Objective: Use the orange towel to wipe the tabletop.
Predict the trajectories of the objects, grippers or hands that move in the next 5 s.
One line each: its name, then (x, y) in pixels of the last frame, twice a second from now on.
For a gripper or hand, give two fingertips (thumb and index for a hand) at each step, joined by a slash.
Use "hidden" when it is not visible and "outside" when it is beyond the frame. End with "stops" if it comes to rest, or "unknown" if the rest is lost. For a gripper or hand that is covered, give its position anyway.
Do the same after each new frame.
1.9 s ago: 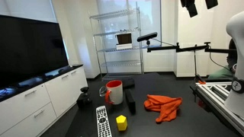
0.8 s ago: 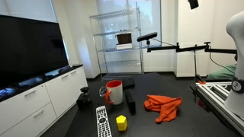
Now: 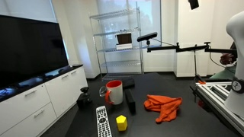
human hand: (225, 55)/(221, 57) (229, 52)/(226, 55) (232, 50)/(228, 54) (230, 50)/(227, 54) (229, 50)/(225, 54) (231, 47)/(227, 51) (232, 43)/(229, 47) (230, 40)/(227, 43) (226, 40)/(222, 43) outside outside
gripper: (194, 9)/outside (194, 9)/outside (194, 9)/outside (194, 9)/outside (194, 9)/outside (194, 9)/outside (194, 9)/outside (191, 11)/(207, 1) (157, 21)/(156, 15) (158, 24)/(157, 19) (143, 43)/(137, 43)

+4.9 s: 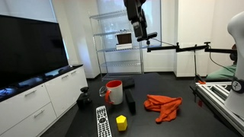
orange towel: (164, 107) (164, 107) (164, 107) (164, 107) (164, 107) (164, 107) (164, 107) (164, 107) (164, 108) (157, 105) (146, 100)
gripper: (144, 39)/(139, 38) (145, 70)/(140, 76) (145, 76)/(140, 83) (147, 89)/(143, 99) (154, 89)/(151, 99) (159, 90)/(158, 101) (156, 93)/(155, 105) (156, 95)/(155, 107) (156, 100)/(156, 105) (153, 101)/(153, 102) (140, 91)/(140, 92)

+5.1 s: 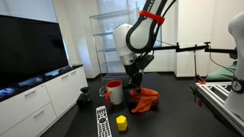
orange towel: (144, 99) (144, 98) (144, 98) (147, 100) (159, 103) (161, 104) (157, 101) (151, 99) (155, 100) (162, 102) (167, 101)
gripper: (140, 91)/(139, 92) (139, 91)/(138, 92) (140, 93)/(140, 94) (141, 94)/(141, 95) (151, 98)/(151, 99) (155, 99)/(155, 101) (145, 91)/(145, 92) (144, 93)/(144, 94) (148, 97)/(148, 98) (154, 98)/(154, 99) (158, 97)/(159, 99)

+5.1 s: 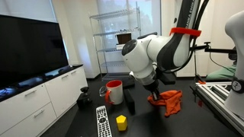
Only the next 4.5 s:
orange towel: (167, 101) (161, 99) (158, 103) (157, 105) (157, 104) (158, 103) (158, 104) (160, 106) stops
gripper: (158, 97)/(159, 98) (154, 94)/(154, 96) (148, 98)/(148, 100) (150, 102)/(150, 103) (155, 99)/(155, 101) (153, 96)/(153, 97) (150, 99)/(150, 101) (151, 98)/(152, 103) (153, 87)/(155, 99) (153, 76)/(160, 89)

